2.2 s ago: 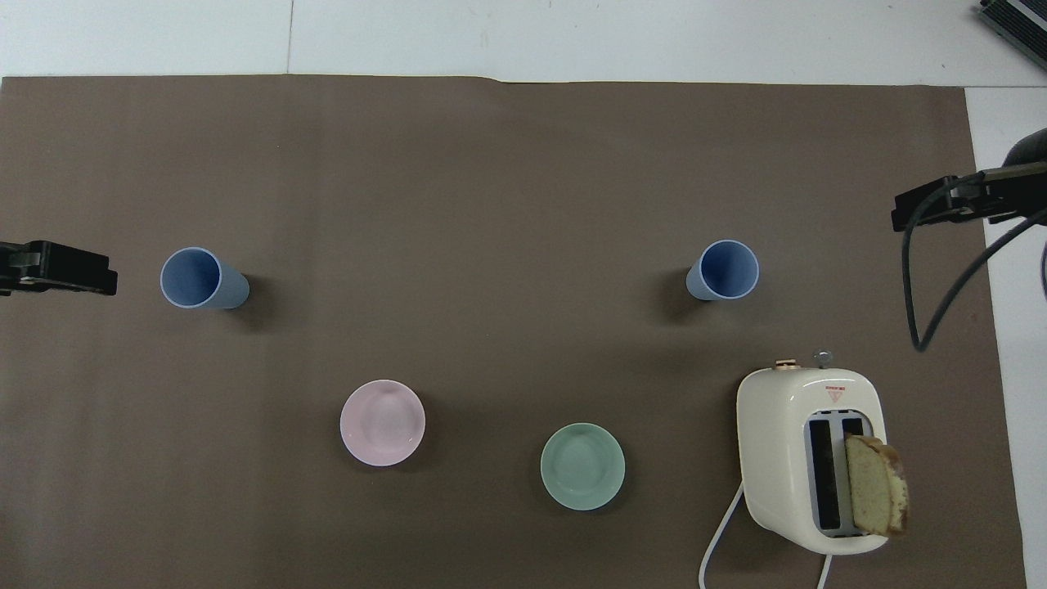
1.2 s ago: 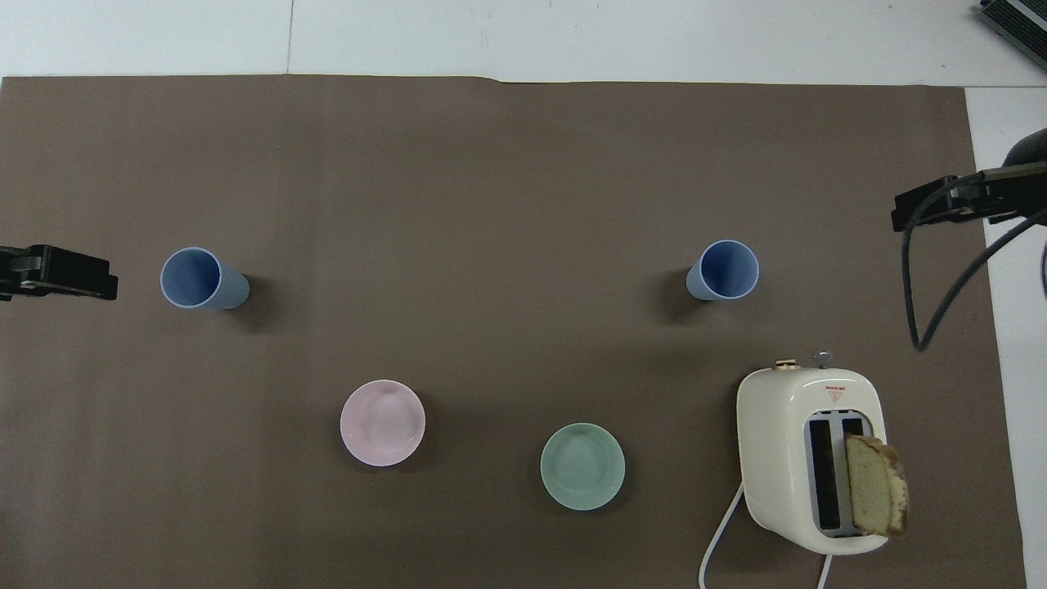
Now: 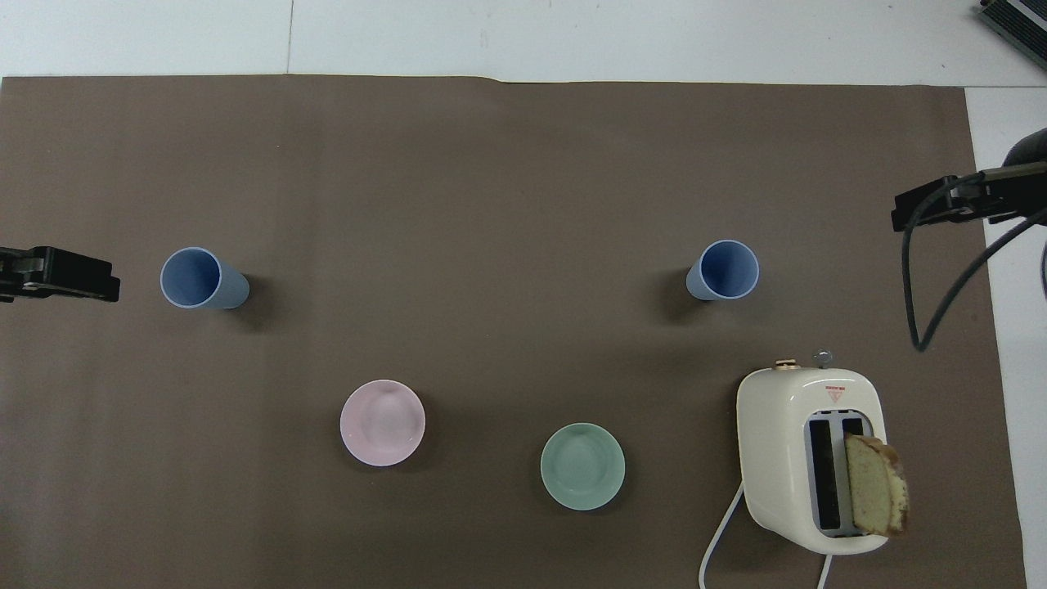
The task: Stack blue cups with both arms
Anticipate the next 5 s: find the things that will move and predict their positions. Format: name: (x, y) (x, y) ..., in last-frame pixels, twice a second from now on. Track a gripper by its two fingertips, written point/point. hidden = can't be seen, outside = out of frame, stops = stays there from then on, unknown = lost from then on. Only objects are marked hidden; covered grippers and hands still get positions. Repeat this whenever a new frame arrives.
blue cup: (203, 280) (203, 280) (203, 280) (203, 280) (203, 280) (203, 280) (203, 280) (203, 280) (204, 272) (201, 247) (365, 246)
robot's left gripper: (108, 288)/(14, 291) (109, 289)/(16, 292) (118, 233)/(37, 242) (159, 223)/(93, 234) (191, 254)/(132, 265) (193, 265)/(134, 278) (186, 276)/(127, 287) (196, 283)/(139, 294) (181, 281)/(172, 283) (190, 237)/(187, 237) (340, 243)/(337, 243)

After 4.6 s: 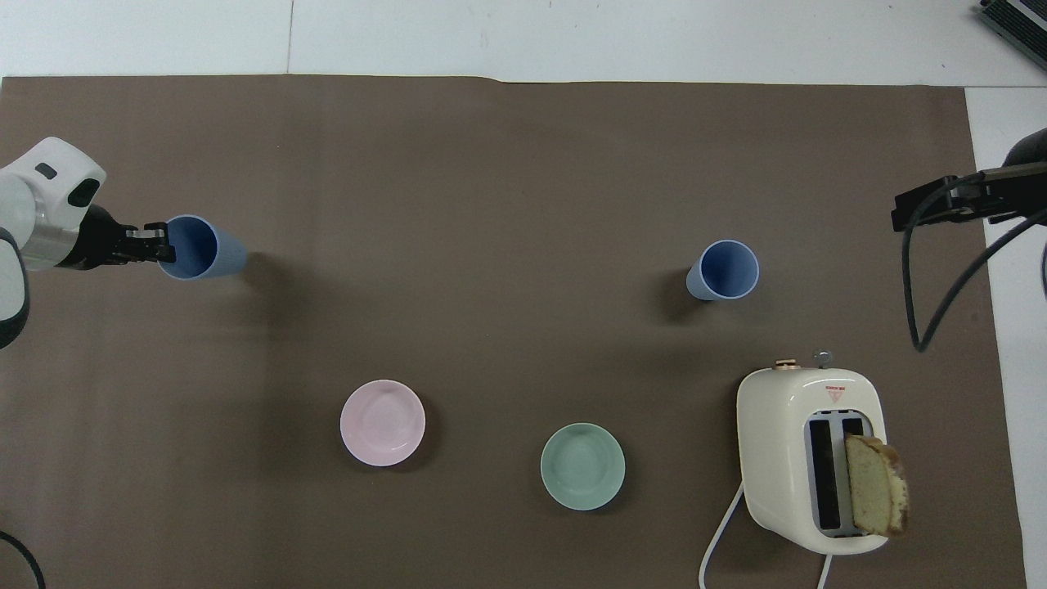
blue cup: (201, 247) (398, 246) (466, 270) (496, 283) stops
robot's left gripper: (210, 231)/(207, 232) (364, 249)/(361, 250) (453, 275)/(450, 275) (465, 278)/(462, 279) (475, 282)/(467, 283) (469, 251)/(414, 265) (349, 222)/(281, 237) (262, 245)/(188, 245) (181, 264)/(96, 261) (155, 271)/(68, 269) (107, 288)/(11, 286)
robot's right gripper: (990, 211)/(900, 219) (990, 211)/(900, 219) (990, 211)/(900, 219) (990, 211)/(900, 219) (988, 212)/(897, 220) (950, 214)/(866, 222) (872, 246)/(800, 255) (809, 268)/(748, 275) (782, 270)/(727, 277) (753, 275)/(744, 276) (714, 259)/(711, 259)

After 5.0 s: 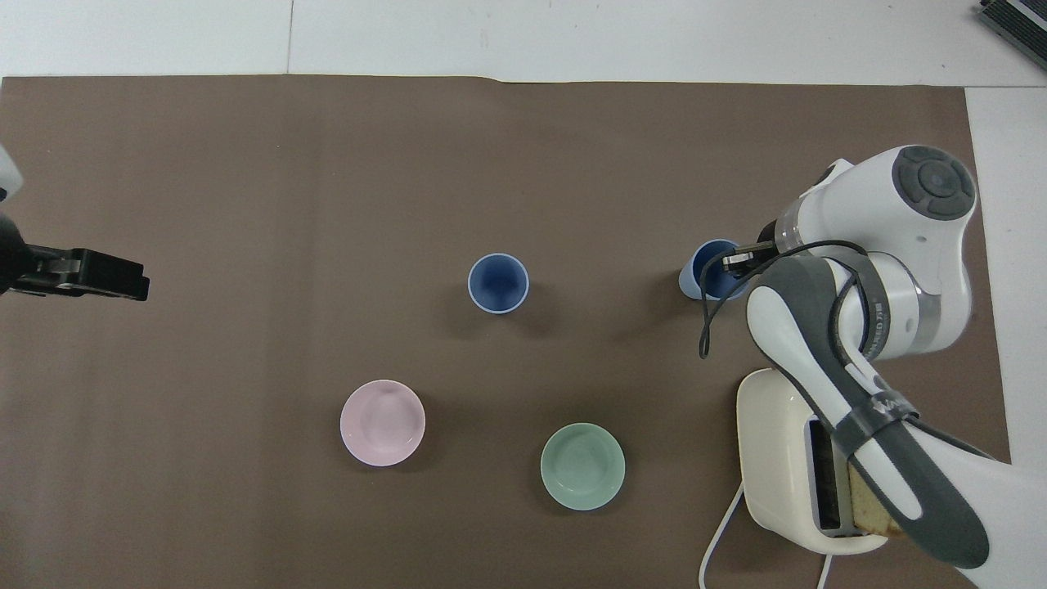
blue cup: (715, 270) (622, 268) (576, 267) (517, 279) (507, 268) (504, 265) (502, 272) (500, 277) stops
robot's right gripper: (712, 258)/(709, 258) (627, 269)/(623, 269) (575, 280)/(571, 279) (548, 286)/(545, 286) (539, 273)/(536, 273) (535, 274)/(532, 273) (535, 282)/(532, 281) (528, 285)/(525, 284) (550, 285)/(504, 281) (601, 236)/(536, 228) (722, 206)/(654, 198)

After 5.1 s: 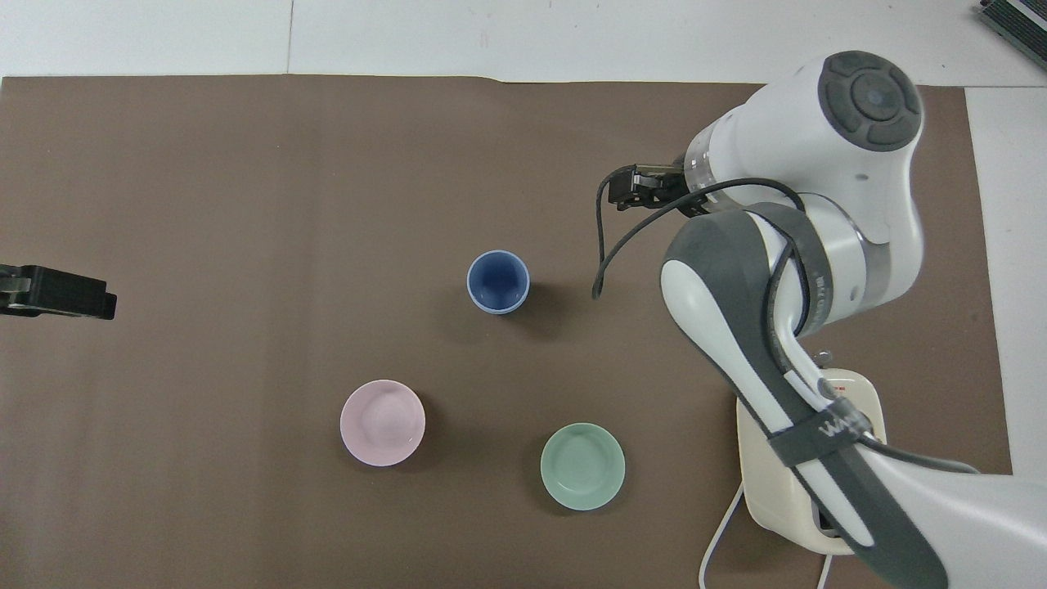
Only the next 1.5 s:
robot's right gripper: (744, 206)/(674, 199) (895, 214)/(812, 216) (975, 216)/(889, 224) (1028, 218)/(938, 225)

